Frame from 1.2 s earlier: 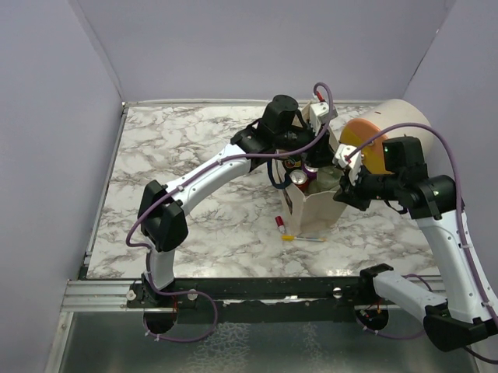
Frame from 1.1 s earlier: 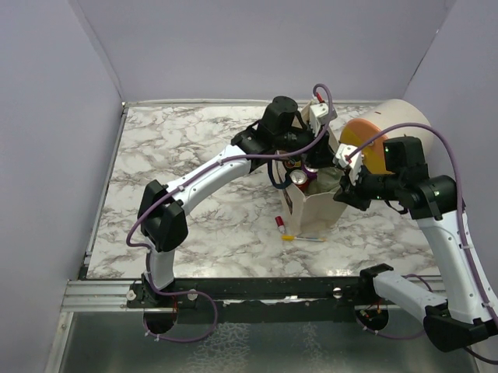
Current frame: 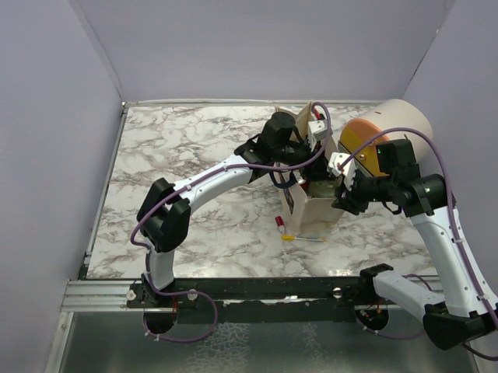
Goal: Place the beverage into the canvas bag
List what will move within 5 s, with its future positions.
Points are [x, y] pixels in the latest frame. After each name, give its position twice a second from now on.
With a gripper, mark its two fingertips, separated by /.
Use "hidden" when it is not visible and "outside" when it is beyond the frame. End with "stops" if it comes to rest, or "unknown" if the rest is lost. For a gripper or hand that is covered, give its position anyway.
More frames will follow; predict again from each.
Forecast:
robot's left gripper: [334, 171]/[336, 177] [333, 178]/[334, 185] [333, 185]/[333, 192] [332, 190]/[331, 198] [334, 195]/[332, 202] [334, 198]/[332, 206] [335, 199]/[332, 206] [339, 195]/[333, 214] [335, 188]/[329, 208] [330, 166]/[326, 186] [273, 101]/[284, 121]
robot's right gripper: [332, 204]/[335, 195] [333, 199]/[333, 198] [333, 199]/[333, 198] [333, 199]/[333, 198] [333, 200]/[334, 198] [333, 200]/[334, 199] [334, 201]/[334, 200] [335, 203]/[335, 201] [335, 204]/[336, 202] [334, 204]/[335, 201] [346, 169]/[351, 165]

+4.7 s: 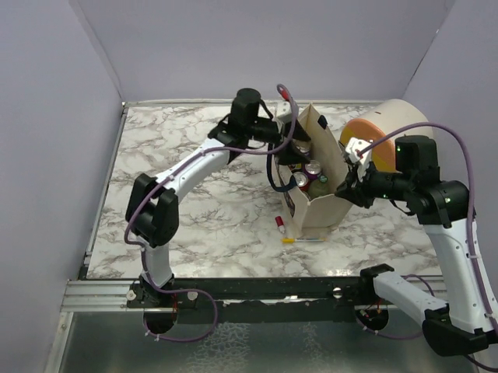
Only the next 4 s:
robot's left gripper: [311, 140]/[311, 160] [238, 79]/[258, 97] [179, 77]/[209, 92] [137, 63]/[169, 75] [126, 76]/[161, 85] [98, 80]/[138, 83] [106, 87]/[144, 91] [103, 83]/[140, 86] [105, 89]/[141, 91]
robot's right gripper: [335, 192]/[337, 188] [354, 154]/[362, 150] [346, 129]/[378, 116] [355, 107]/[391, 96] [367, 94]/[407, 82] [378, 90]/[420, 78] [384, 91]/[427, 80] [383, 94]/[425, 82] [383, 96]/[425, 84]

